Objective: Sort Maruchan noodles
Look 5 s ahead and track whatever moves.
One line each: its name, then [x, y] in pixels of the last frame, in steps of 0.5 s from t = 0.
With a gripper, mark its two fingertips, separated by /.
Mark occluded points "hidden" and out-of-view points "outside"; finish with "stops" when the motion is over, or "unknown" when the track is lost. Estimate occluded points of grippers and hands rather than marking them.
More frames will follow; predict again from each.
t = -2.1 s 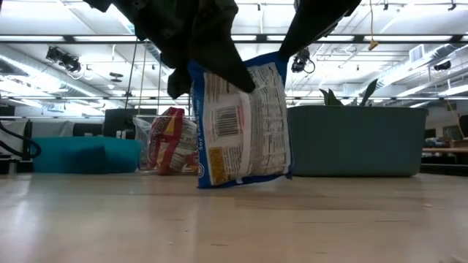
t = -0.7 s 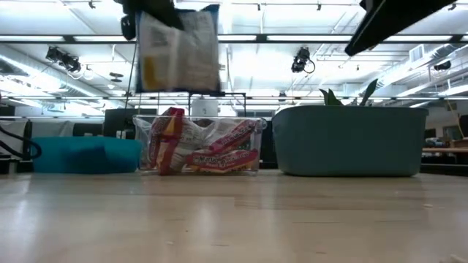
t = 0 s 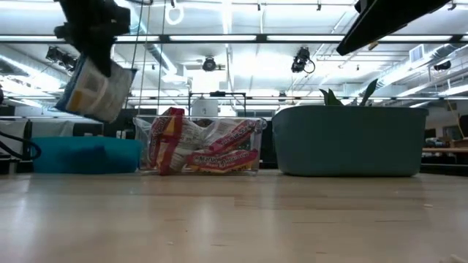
blue Maruchan ramen packet: [97, 89] [93, 109] [89, 128] [88, 140] [88, 147] stops
robot's left gripper: [108, 76]/[111, 76] [100, 95]/[102, 97] [96, 119]/[99, 123] [95, 113]/[103, 118] [85, 120]/[92, 127] [87, 118]/[93, 123] [168, 68]/[174, 60] [170, 48]/[174, 36] stops
robot's right gripper: [347, 49]/[339, 55] [344, 41]/[335, 48] [354, 41]/[343, 49] [355, 42]/[344, 50] [354, 42]/[343, 49] [356, 42]/[344, 49] outside outside outside outside outside

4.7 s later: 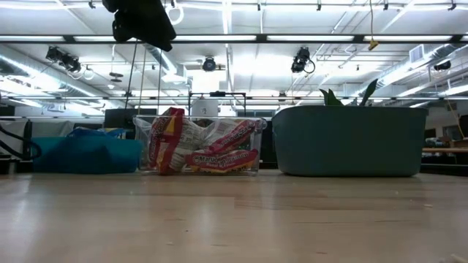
blue Maruchan ramen packet: hidden hidden hidden hidden [291, 83] [290, 79] [288, 75] [267, 94] [235, 115] [190, 136] [159, 161]
robot's left gripper: [171, 49]/[175, 38] [171, 53]/[174, 40] [224, 79]/[232, 59] [243, 83]/[265, 66] [258, 64]/[285, 42] [267, 75]/[289, 59] [274, 73]/[285, 65] [267, 69]/[277, 60] [238, 93]/[246, 86] [199, 45]/[203, 34] [175, 77]/[178, 67]
robot's right gripper: outside outside [325, 53]/[325, 53] [287, 47]/[287, 48] [271, 37]/[272, 37] [265, 26]/[265, 27] [266, 24]/[266, 25] [270, 7]/[271, 16] outside outside/[345, 9] outside/[343, 9]

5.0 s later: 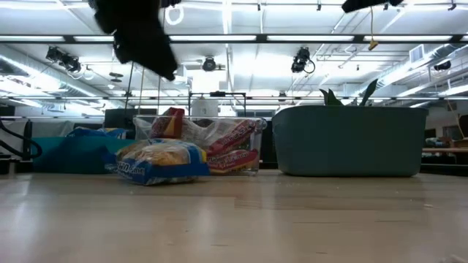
blue Maruchan ramen packet: [159, 161] [159, 161] [159, 161] [150, 164] [131, 168] [128, 169] [129, 168] [131, 167] [119, 149] [103, 126] [101, 98]
robot's left gripper: [175, 77]/[178, 67] [167, 120]/[161, 122] [160, 135]/[138, 156] [147, 158]/[112, 182] [141, 120]/[107, 126] [88, 141]/[67, 143] [85, 169]/[80, 162] [90, 168]/[88, 164] [86, 163]/[86, 162] [96, 97]/[96, 97] [103, 56]/[103, 56]
robot's right gripper: outside/[343, 9] [354, 18]/[346, 31] [356, 16]/[346, 31] [355, 15]/[346, 30] [357, 15]/[347, 30] [357, 13]/[346, 28] [355, 7]/[344, 24] stops

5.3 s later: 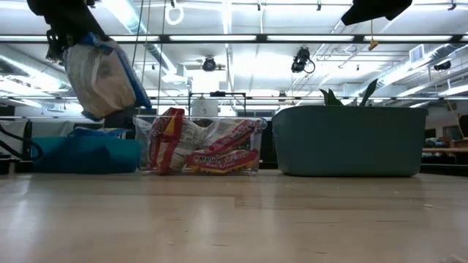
blue Maruchan ramen packet: [105, 78] [107, 78] [99, 90] [94, 131] [93, 128] stops
robot's left gripper: [106, 41]/[106, 41] [110, 47]/[110, 47] [108, 67]/[109, 66] [93, 123]/[94, 123] [85, 122]/[90, 124] [85, 119]/[92, 122] [99, 106]/[104, 108] [118, 73]/[121, 67] outside outside [98, 8]/[96, 7]
robot's right gripper: [354, 8]/[343, 24] [352, 9]/[341, 25] [346, 12]/[337, 26] [347, 7]/[336, 23] [347, 7]/[336, 23] [346, 5]/[335, 22] [344, 6]/[334, 23] [371, 9]/[358, 23] [363, 39]/[357, 51] [367, 54]/[363, 62] [375, 40]/[371, 46]

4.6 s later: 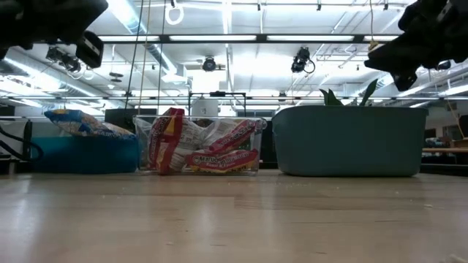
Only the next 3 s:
robot's left gripper: [106, 0]/outside [92, 4]/[90, 2] [106, 10]/[105, 8] stops
robot's right gripper: [367, 58]/[363, 65] [375, 44]/[371, 49] [363, 54]/[363, 59] stops

